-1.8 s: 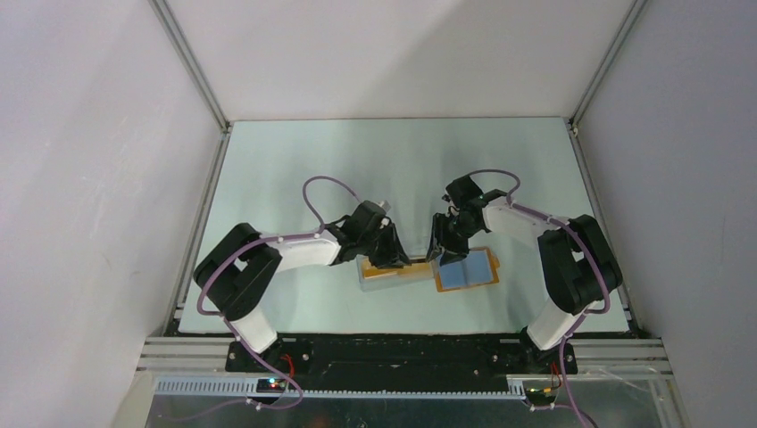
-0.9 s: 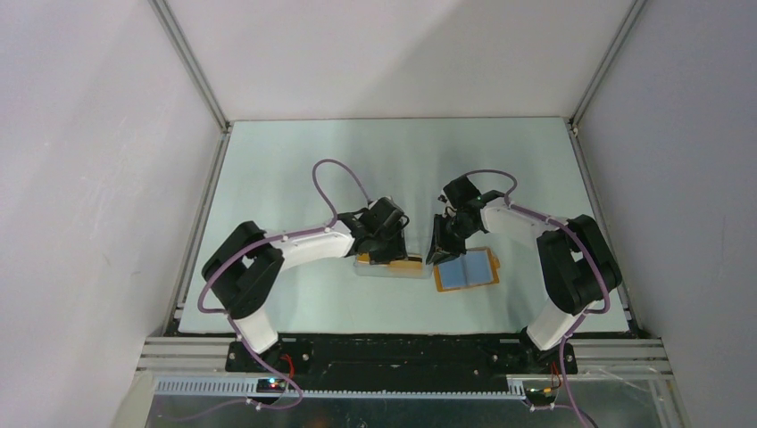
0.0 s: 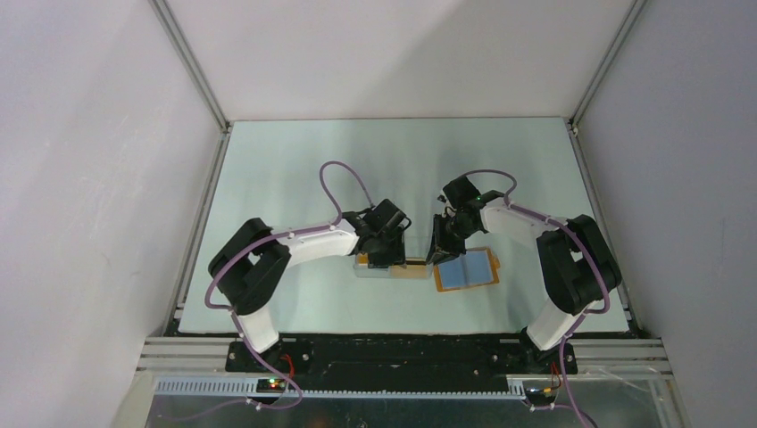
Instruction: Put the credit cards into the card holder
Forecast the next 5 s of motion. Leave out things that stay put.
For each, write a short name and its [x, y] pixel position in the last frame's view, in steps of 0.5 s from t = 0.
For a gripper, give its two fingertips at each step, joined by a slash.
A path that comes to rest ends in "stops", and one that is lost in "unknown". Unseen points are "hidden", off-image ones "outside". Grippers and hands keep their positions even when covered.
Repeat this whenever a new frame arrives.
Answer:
robot's left gripper: [389, 267]/[404, 266] [394, 268]/[409, 267] [398, 269]/[409, 268] [406, 262]/[413, 261] [394, 267]/[408, 265] [396, 269]/[410, 268] [399, 263]/[411, 262] [404, 261]/[414, 260] [420, 259]/[427, 259] [389, 269]/[402, 267] [398, 272]/[405, 271]

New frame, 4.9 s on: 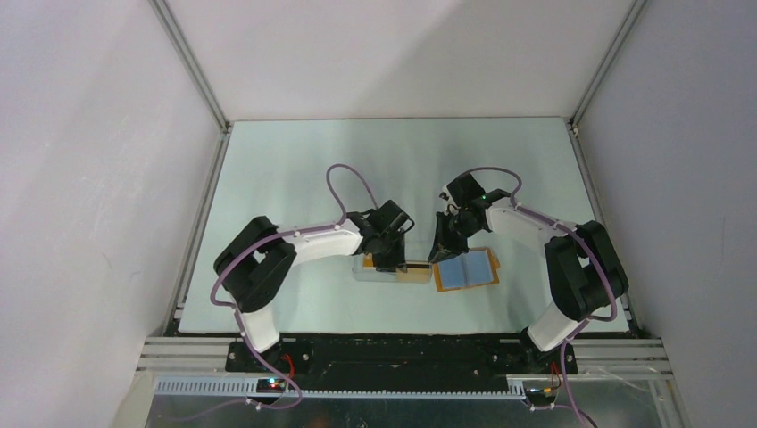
gold card with black stripe: [414, 271] [414, 269] [414, 268] [414, 268] [413, 264] [412, 266] [408, 259] [403, 259] [398, 282] [394, 311] [417, 277]
robot's left gripper: [398, 271]/[406, 270] [399, 272]/[399, 272] [400, 269]/[401, 269] [404, 265]/[404, 265] [418, 260]/[421, 260] [420, 262]/[424, 262] [416, 268]/[416, 268] [397, 241]/[397, 241] [388, 301]/[388, 301] [388, 313]/[388, 313] [383, 299]/[392, 310]
robot's right gripper: [431, 261]/[431, 261] [431, 261]/[431, 261] [430, 261]/[431, 261] [430, 261]/[431, 261] [430, 261]/[430, 261] [430, 261]/[430, 261] [428, 261]/[430, 262] [421, 230]/[442, 232] [408, 274]/[412, 267] [391, 301]/[391, 299] [387, 296]/[387, 296]

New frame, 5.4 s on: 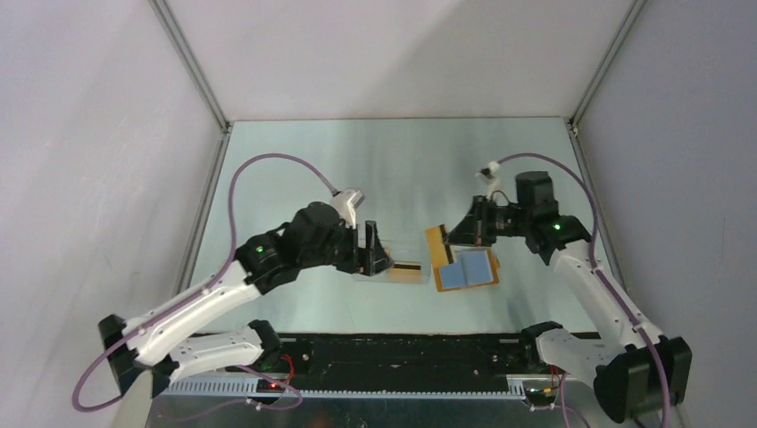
clear plastic tray: [390, 264] [390, 264] [390, 264] [389, 264] [383, 264] [378, 263] [374, 262] [369, 261] stops
gold card with black stripe: [439, 245] [466, 245] [473, 250] [473, 254] [466, 257] [463, 257] [459, 258] [456, 262] [454, 265] stops
gold card with black stripe: [405, 273] [405, 273] [405, 273] [404, 273] [399, 273] [394, 272] [389, 271] [384, 271] stops
orange-gold card: [371, 259] [371, 259] [371, 259] [370, 259] [365, 258] [362, 257] [358, 256] [354, 254] stops
robot's left gripper: [369, 257]/[393, 261] [430, 251]/[441, 251] [450, 263]/[456, 263] [449, 267]/[452, 267] [444, 268]/[444, 268] [443, 268]/[443, 268] [441, 268]/[441, 268] [431, 265]/[433, 265] [429, 267]/[429, 267] stops
robot's right gripper: [443, 241]/[443, 241] [472, 241]/[472, 241] [479, 246]/[479, 246] [476, 248]/[476, 248] [471, 252]/[471, 252] [474, 251]/[474, 251] [464, 251]/[464, 251] [462, 259]/[462, 259] [460, 265]/[460, 265] stops

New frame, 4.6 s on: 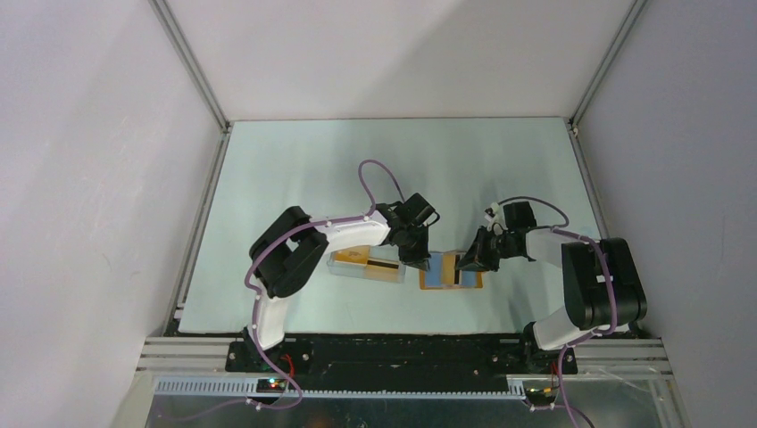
gold card with black stripe: [452, 268] [453, 270] [447, 278] [448, 273] [448, 269] [449, 266] [451, 261] [447, 261] [454, 257] stops
robot's right gripper: [456, 268]/[456, 268] [459, 268]/[459, 268] [452, 274]/[452, 274] [453, 269]/[453, 269] [452, 264]/[452, 264] [451, 263]/[451, 263] [456, 258]/[456, 258] [451, 258]/[451, 258] [460, 254]/[460, 254] stops

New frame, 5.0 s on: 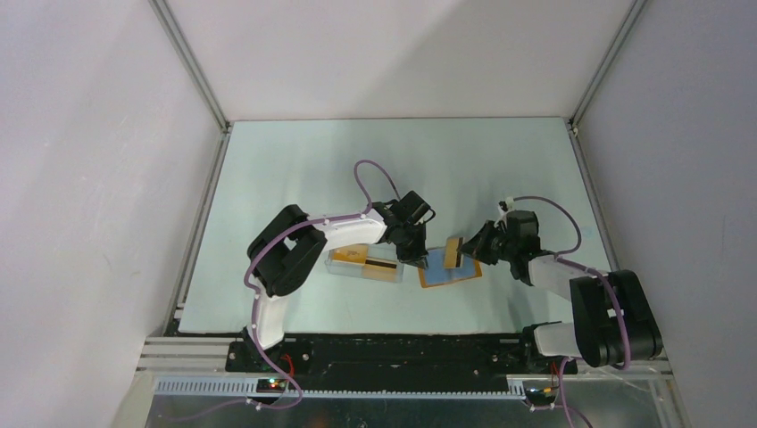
orange card holder with blue pockets: [450, 265] [450, 264] [448, 265] [446, 268] [444, 273] [442, 277] [442, 276] [440, 275] [435, 271] [433, 265] [431, 259]
clear plastic tray: [364, 261] [364, 261] [363, 261] [361, 259] [360, 259] [357, 259] [352, 259] [349, 259] [347, 260] stops
gold card with black stripe: [453, 253] [447, 259] [447, 262] [443, 267] [439, 271] [438, 275] [436, 275] [432, 274] [422, 270] [418, 266] [418, 262]
gold card with black stripe: [380, 271] [380, 271] [379, 271] [375, 268] [374, 268] [371, 268] [367, 268] [363, 269] [362, 270] stops
orange-gold card: [350, 253] [350, 253] [348, 253] [345, 252] [344, 252] [342, 252] [337, 252] [333, 252] stops
robot's left gripper: [426, 267]/[426, 267] [426, 267]/[426, 267] [425, 266]/[425, 266] [422, 264]/[422, 264] [421, 264]/[422, 264] [418, 266]/[418, 266] [408, 267]/[412, 266] [408, 269]/[408, 269] [405, 271]/[405, 271] [401, 273]/[406, 273] [397, 260]/[408, 259]
robot's right gripper: [459, 249]/[459, 249] [453, 255]/[453, 255] [452, 260]/[452, 260] [448, 264]/[448, 264] [444, 265]/[444, 265] [437, 268]/[446, 273] [434, 266]/[449, 274] [428, 267]/[439, 273] [427, 269]/[429, 270] [422, 250]/[428, 253] [431, 255]/[441, 258]

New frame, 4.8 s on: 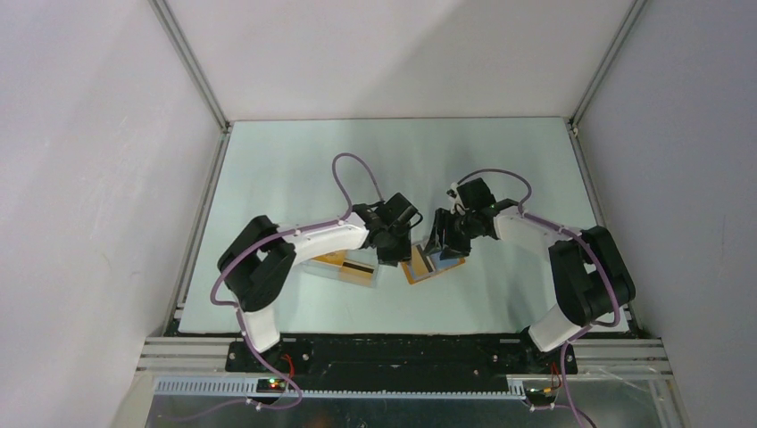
orange card holder with blue pockets: [432, 259] [430, 258] [428, 258] [434, 257] [433, 258] [431, 258] [434, 261] [443, 265] [454, 270] stops
gold card with black stripe: [418, 262] [418, 262] [418, 261] [435, 268] [438, 267] [441, 266] [446, 267] [455, 270] [467, 271] stops
robot's left gripper: [398, 263]/[409, 262] [401, 243]/[412, 242] [402, 241]/[403, 241] [412, 265]/[413, 265] [444, 281]/[445, 281] [427, 252]/[432, 252] [397, 234]/[399, 234] [408, 256]/[411, 255] [406, 252]/[417, 252] [338, 233]/[355, 229] [329, 266]/[346, 264]
robot's right gripper: [426, 253]/[439, 257] [439, 259]/[439, 259] [451, 276]/[451, 276] [454, 257]/[454, 257] [445, 244]/[445, 244] [461, 230]/[461, 230] [472, 263]/[472, 263] [472, 257]/[472, 257] [467, 252]/[468, 253] [421, 249]/[430, 252] [386, 254]/[395, 257]

